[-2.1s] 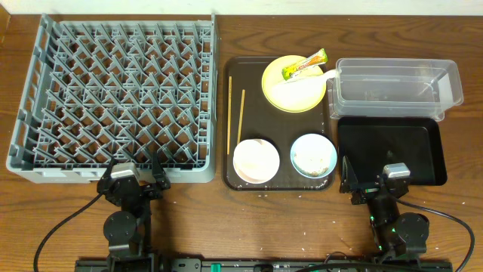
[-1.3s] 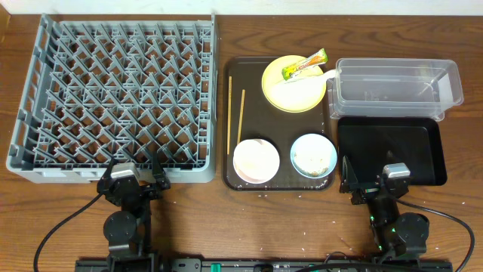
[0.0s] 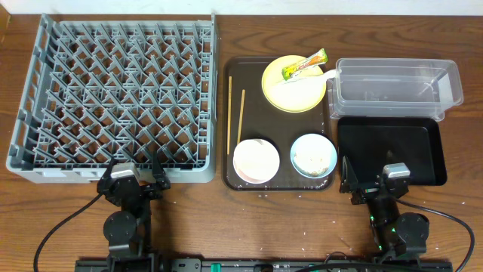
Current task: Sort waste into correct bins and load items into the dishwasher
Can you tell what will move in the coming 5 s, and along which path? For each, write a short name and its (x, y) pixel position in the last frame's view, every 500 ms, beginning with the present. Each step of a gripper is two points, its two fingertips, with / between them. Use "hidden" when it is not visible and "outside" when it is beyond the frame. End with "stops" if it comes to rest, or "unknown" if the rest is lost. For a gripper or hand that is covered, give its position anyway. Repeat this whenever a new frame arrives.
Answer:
robot's left gripper: (115, 159)/(153, 152) (115, 159)/(153, 152) (115, 159)/(153, 152) (125, 149)/(164, 149) (125, 114)/(167, 118) (145, 102)/(182, 109) (156, 99)/(191, 107) (160, 99)/(195, 107) stops
robot's right gripper: (345, 157)/(385, 153) (346, 157)/(386, 153) (347, 156)/(388, 151) (357, 146)/(401, 140) (339, 81)/(380, 70) (325, 45)/(361, 33) (279, 65)/(316, 56) (283, 77)/(316, 74) (286, 87)/(311, 86) (287, 92)/(309, 92) (290, 83)/(310, 97)

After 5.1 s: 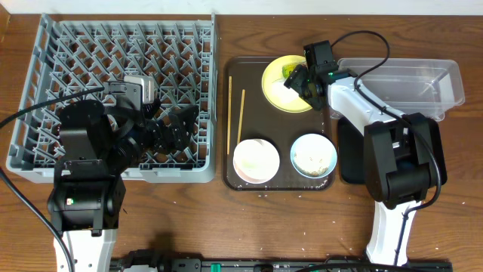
white paper napkin: (302, 85) (302, 85) (302, 83) (328, 79) (360, 75) (392, 70) (396, 82) (395, 91) stops
green and orange snack wrapper: (305, 63) (305, 63) (305, 63) (302, 66) (298, 70) (294, 75) (293, 76) (293, 76) (292, 75) (291, 73) (297, 70)
robot's right gripper: (290, 82)/(309, 97) (291, 78)/(306, 94) (294, 81)/(303, 90) (292, 89)/(292, 89) (300, 60)/(300, 60) (383, 74)/(383, 75) (362, 53)/(378, 63) (281, 63)/(301, 54) (282, 77)/(295, 62) (291, 80)/(293, 79) (298, 63)/(298, 63)

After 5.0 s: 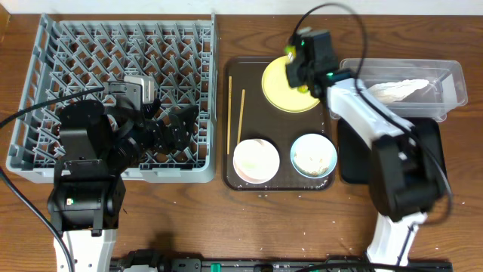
green and orange snack wrapper: (297, 70) (340, 80) (366, 87) hidden (365, 87) (365, 87) (365, 87) (365, 87) hidden hidden hidden
white cup: (257, 158) (257, 158) (257, 158) (257, 158) (256, 158) (252, 156) (254, 158) (262, 132) (253, 79) (233, 92) (227, 98)
robot's left gripper: (160, 99)/(195, 107) (160, 99)/(195, 107) (160, 99)/(195, 107) (160, 99)/(195, 107) (160, 99)/(195, 107) (160, 99)/(195, 107) (160, 99)/(195, 107) (160, 99)/(195, 107) (168, 87)/(199, 91) (208, 86)/(221, 102) (216, 99)/(221, 112)
robot's right gripper: (298, 63)/(298, 63) (374, 67)/(374, 67) (367, 57)/(379, 68) (287, 80)/(307, 77) (253, 135)/(266, 123) (254, 154)/(263, 145) (261, 147)/(261, 147) (273, 123)/(273, 123) (271, 70)/(271, 70) (248, 73)/(248, 73) (236, 79)/(236, 79)

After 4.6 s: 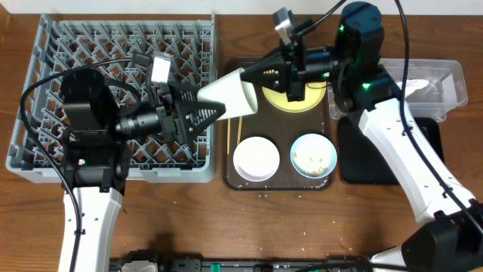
white cup: (229, 94) (227, 99) (195, 84) (154, 70) (125, 109) (97, 147) (112, 147) (113, 146) (119, 150) (124, 153) hidden
robot's left gripper: (212, 90)/(221, 107) (216, 99)/(220, 113) (207, 96)/(212, 109) (142, 83)/(146, 79) (120, 142)/(132, 122) (84, 162)/(104, 141) (100, 159)/(118, 139) (101, 158)/(119, 137) (102, 156)/(120, 136) (110, 152)/(127, 131) (160, 121)/(192, 120)
robot's right gripper: (243, 76)/(243, 76) (235, 79)/(235, 79) (247, 74)/(248, 54) (257, 71)/(276, 64) (256, 70)/(281, 64) (257, 68)/(284, 62) (247, 74)/(274, 66) (248, 74)/(276, 66) (248, 75)/(276, 67) (248, 75)/(276, 67) (263, 100)/(288, 98)

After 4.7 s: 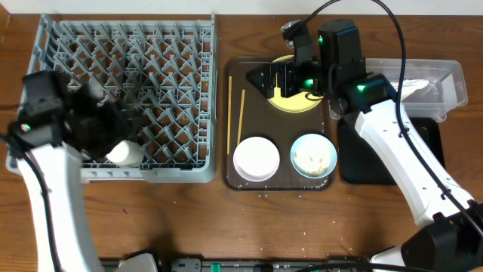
light blue bowl: (313, 156) (313, 155) (313, 154) (314, 146) (317, 140) (330, 128) (350, 134) (364, 129) stops
rice and food scraps: (313, 158) (313, 157) (313, 157) (313, 149) (316, 144) (331, 133) (355, 143) (367, 157) stops
robot's left gripper: (125, 130)/(147, 115) (171, 120)/(203, 122) stops
robot's right gripper: (249, 77)/(277, 70) (274, 114)/(291, 113) (286, 141)/(299, 139) (292, 148)/(293, 148) (295, 143)/(295, 143) (310, 121)/(310, 121) (348, 124)/(348, 124) (367, 124)/(367, 124) stops

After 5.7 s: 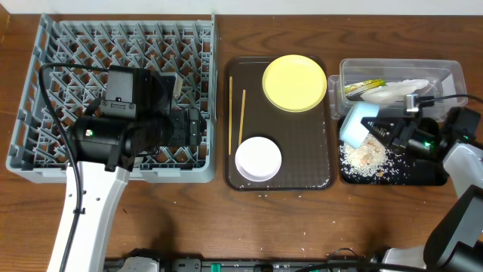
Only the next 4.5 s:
light blue bowl: (358, 125) (331, 120) (309, 142) (306, 136) stops
wooden chopstick: (241, 128) (241, 128) (241, 128) (241, 128) (241, 128) (241, 128) (241, 128) (241, 129) (241, 131) (235, 119)
robot's left gripper: (170, 121)/(204, 123) (170, 121)/(204, 123) (170, 123)/(203, 125) (180, 114)/(214, 117) (226, 109)/(255, 118) (233, 115)/(251, 120) (242, 108)/(256, 113) (241, 110)/(254, 114) (247, 111)/(249, 112) (246, 89)/(247, 90)
robot's right gripper: (362, 121)/(362, 121) (320, 117)/(320, 117) (290, 143)/(290, 143) (281, 135)/(304, 130) (298, 88)/(325, 86) stops

